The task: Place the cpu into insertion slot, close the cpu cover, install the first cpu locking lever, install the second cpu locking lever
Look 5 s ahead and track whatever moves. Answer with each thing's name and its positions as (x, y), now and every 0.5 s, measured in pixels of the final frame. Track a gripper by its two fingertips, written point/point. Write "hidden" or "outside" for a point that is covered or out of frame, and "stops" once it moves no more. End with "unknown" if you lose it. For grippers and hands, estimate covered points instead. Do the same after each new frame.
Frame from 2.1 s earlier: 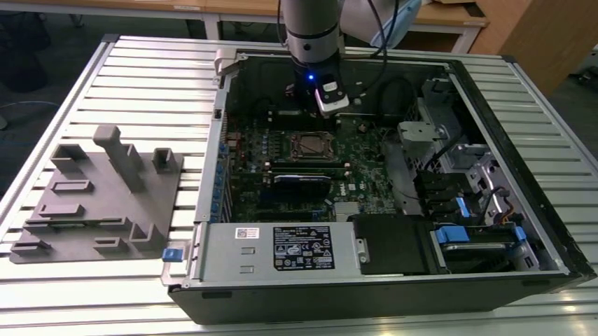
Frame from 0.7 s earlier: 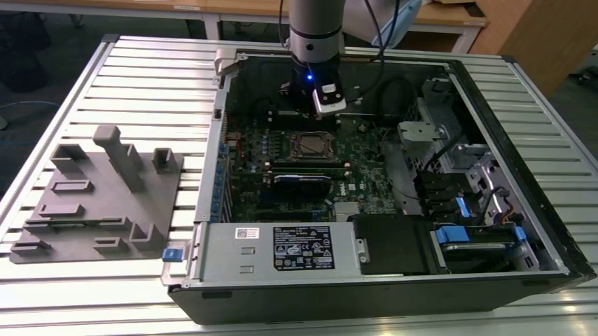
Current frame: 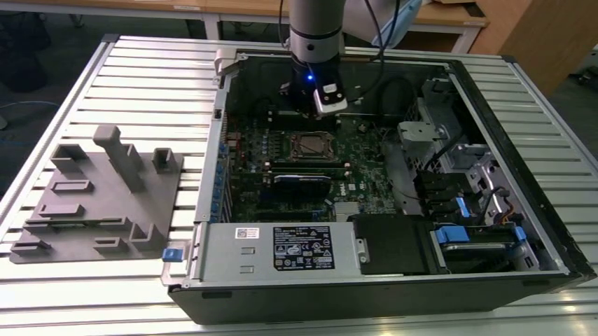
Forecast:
gripper: (313, 125)/(313, 125) (313, 124)/(312, 124) (312, 124)/(311, 124) (311, 125)/(311, 125) (311, 128)/(311, 128) (312, 130)/(311, 130) (312, 133)/(312, 133) (313, 138)/(312, 138) stops

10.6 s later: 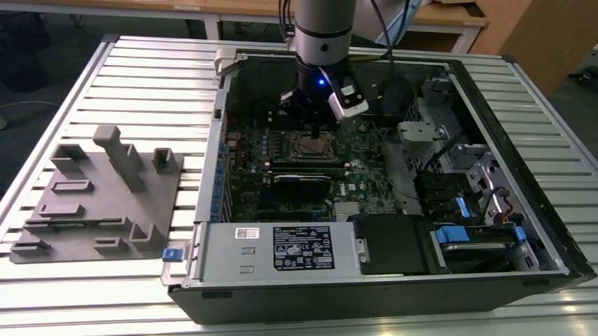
gripper: (316, 135)/(315, 135) (316, 135)/(315, 135) (316, 134)/(316, 134) (316, 136)/(316, 136) (317, 141)/(316, 140) (317, 144)/(317, 144) (317, 147)/(317, 147) (315, 149)/(315, 149) (311, 151)/(310, 151) (307, 154)/(307, 154) (304, 156)/(304, 156)

